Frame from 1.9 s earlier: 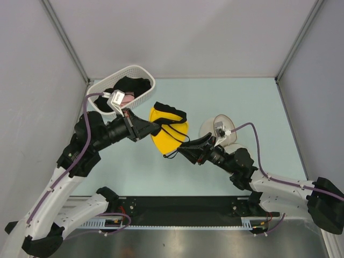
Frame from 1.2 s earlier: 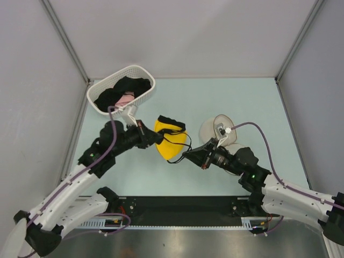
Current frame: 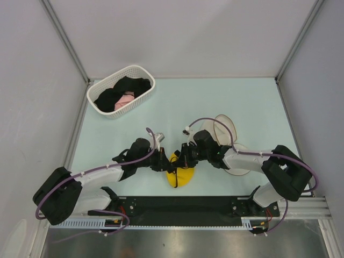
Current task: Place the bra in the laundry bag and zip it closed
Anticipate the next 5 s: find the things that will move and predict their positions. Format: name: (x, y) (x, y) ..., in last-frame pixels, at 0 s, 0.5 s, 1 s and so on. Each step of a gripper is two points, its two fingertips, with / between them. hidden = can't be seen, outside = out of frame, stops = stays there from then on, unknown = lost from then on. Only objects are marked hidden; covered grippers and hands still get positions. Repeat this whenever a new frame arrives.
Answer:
yellow bra with black straps: (180, 170) (178, 168) (178, 168) (178, 168) (178, 168) (178, 169) (179, 171) (184, 175) (186, 183) (188, 189) (190, 189)
robot's left gripper: (173, 167)/(173, 167) (166, 167)/(173, 169) (157, 167)/(169, 169) (163, 170)/(175, 171) (168, 170)/(176, 170) (171, 171)/(171, 171) (172, 165)/(172, 165) (175, 176)/(175, 176) (179, 178)/(179, 178) (181, 185)/(181, 185) (185, 183)/(185, 183)
robot's right gripper: (175, 165)/(175, 165) (174, 165)/(174, 165) (174, 165)/(174, 165) (172, 164)/(172, 164) (171, 164)/(171, 164) (172, 167)/(176, 167) (182, 165)/(192, 158) (185, 162)/(192, 153) (186, 181)/(187, 170) (189, 175)/(191, 165) (187, 189)/(187, 178)

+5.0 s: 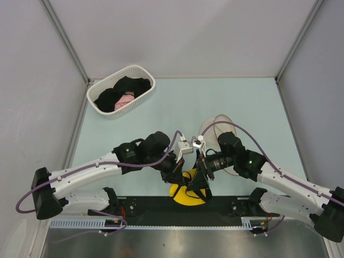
yellow bra with black straps: (190, 189) (189, 190) (208, 171) (239, 147) (242, 143) (226, 146) (206, 156) (195, 155) (183, 156) (181, 156) (178, 157)
round white mesh laundry bag: (226, 145) (226, 145) (226, 145) (226, 145) (226, 145) (220, 150) (204, 156) (197, 159) (197, 161) (196, 160) (193, 159)
robot's left gripper: (184, 183)/(184, 183) (184, 183)/(185, 186) (177, 144)/(187, 151) (208, 110)/(222, 115) (212, 115)/(218, 117) (198, 134)/(198, 134) (174, 150)/(174, 150) (172, 150)/(172, 150) (176, 153)/(176, 153) (178, 158)/(178, 158) (174, 156)/(174, 156)
robot's right gripper: (187, 189)/(188, 179) (187, 182)/(187, 182) (212, 159)/(212, 158) (250, 141)/(250, 141) (249, 141)/(249, 142) (236, 141)/(236, 142) (212, 152)/(212, 152) (198, 150)/(198, 150) (183, 154)/(183, 154) (176, 149)/(176, 150) (175, 151)/(175, 152)

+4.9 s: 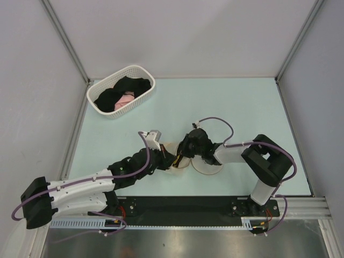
yellow bra with black straps: (178, 157) (178, 156) (180, 156) (180, 157) (180, 157) (180, 158) (177, 158) (176, 158) (172, 161) stops
round white mesh laundry bag: (192, 159) (193, 159) (193, 159) (193, 159) (195, 159) (192, 158) (188, 158) (187, 158) (181, 155) (178, 158) (178, 158)
robot's left gripper: (176, 156)/(176, 156) (168, 156)/(168, 156) (169, 158)/(169, 158) (169, 159)/(169, 159) (170, 157)/(170, 157) (174, 144)/(186, 152) (203, 159)/(213, 172) (215, 160)/(216, 161) (189, 147)/(189, 147) (177, 152)/(177, 152) (174, 150)/(174, 150)
robot's right gripper: (175, 151)/(175, 151) (172, 155)/(184, 156) (211, 144)/(225, 149) (226, 160)/(235, 163) (229, 161)/(229, 161) (224, 154)/(224, 154) (218, 153)/(218, 153) (216, 153)/(216, 153) (208, 148)/(221, 153) (193, 163)/(200, 167) (189, 166)/(194, 169)

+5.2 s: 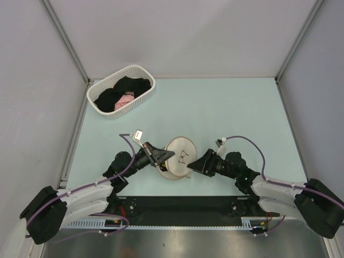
round white mesh laundry bag: (177, 158) (177, 157) (177, 155) (177, 156) (178, 156) (179, 156) (180, 155) (184, 154) stops
robot's left gripper: (174, 152)/(174, 152) (166, 146)/(171, 145) (163, 161)/(171, 164) (180, 163)/(190, 166) (181, 167)/(188, 169) (182, 167)/(182, 167) (175, 169)/(175, 169) (160, 171)/(167, 174) (172, 163)/(180, 168) (180, 171)/(184, 173) (181, 170)/(185, 172)
robot's right gripper: (188, 165)/(192, 168) (186, 164)/(186, 164) (186, 159)/(186, 159) (186, 160)/(186, 160) (188, 161)/(188, 161) (188, 161)/(188, 161) (189, 159)/(189, 159) (195, 156)/(195, 156) (194, 158)/(194, 158) stops

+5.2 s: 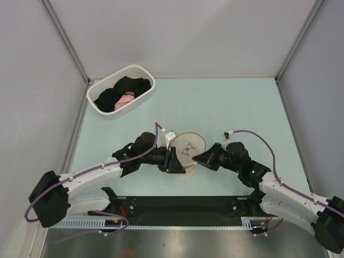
round white mesh laundry bag: (185, 154) (185, 154) (185, 154) (186, 154) (184, 154) (185, 155) (188, 157) (189, 158) (189, 159) stops
robot's left gripper: (182, 169)/(185, 171) (183, 170)/(186, 171) (184, 169)/(184, 169) (172, 166)/(172, 166) (175, 172)/(175, 172) (187, 169)/(187, 169) (193, 174)/(193, 174) (192, 175)/(192, 175) (178, 170)/(178, 170) (179, 179)/(179, 179) (182, 178)/(182, 178)
robot's right gripper: (193, 159)/(193, 159) (193, 159)/(193, 159) (192, 158)/(192, 158) (196, 157)/(196, 157) (196, 154)/(196, 154) (195, 143)/(208, 146) (201, 158)/(211, 162) (197, 161)/(197, 161) (199, 159)/(199, 159) (194, 162)/(201, 165) (197, 169)/(212, 173)

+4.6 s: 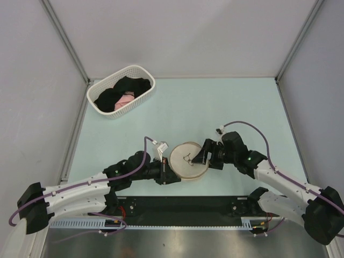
round white mesh laundry bag: (189, 161) (190, 162) (191, 162) (191, 163) (189, 159) (184, 156) (182, 159) (181, 160) (180, 159) (181, 157) (182, 156)
robot's left gripper: (180, 179)/(180, 179) (182, 178)/(182, 178) (184, 180)/(184, 180) (185, 183)/(185, 183) (175, 167)/(175, 167) (178, 174)/(178, 174) (179, 176)/(179, 176) (180, 176)/(180, 176) (181, 176)/(181, 176) (173, 170)/(173, 170) (174, 172)/(174, 172)
robot's right gripper: (192, 161)/(203, 165) (199, 171)/(214, 175) (189, 176)/(201, 180) (192, 171)/(193, 171) (203, 160)/(203, 160) (190, 149)/(193, 151) (187, 164)/(200, 164) (181, 171)/(188, 174) (185, 165)/(186, 166) (200, 153)/(200, 153) (200, 145)/(202, 146)

